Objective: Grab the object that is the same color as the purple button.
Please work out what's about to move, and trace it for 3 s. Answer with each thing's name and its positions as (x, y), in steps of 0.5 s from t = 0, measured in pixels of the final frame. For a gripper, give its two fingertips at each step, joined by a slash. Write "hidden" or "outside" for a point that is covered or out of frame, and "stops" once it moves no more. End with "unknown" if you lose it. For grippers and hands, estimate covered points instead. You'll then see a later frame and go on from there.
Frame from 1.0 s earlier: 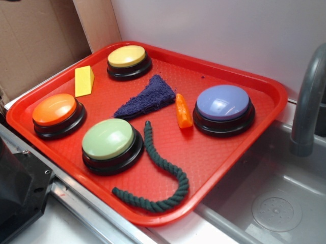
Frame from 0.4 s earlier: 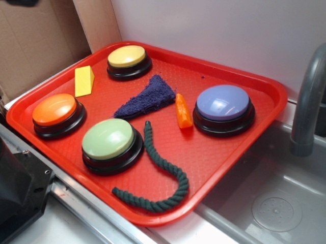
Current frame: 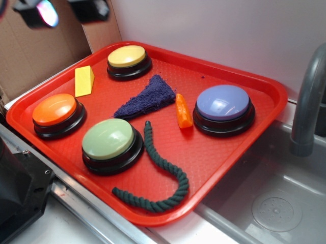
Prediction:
dark purple cloth: (148, 100) (148, 100) (148, 100) (148, 100) (147, 100) (143, 101) (135, 79)
robot's right gripper: (59, 30)/(99, 24) (113, 65)/(152, 55) (137, 86)/(172, 78) (139, 90)/(174, 84) (144, 92)/(168, 88) (148, 93)/(160, 90) (143, 68)/(153, 67)

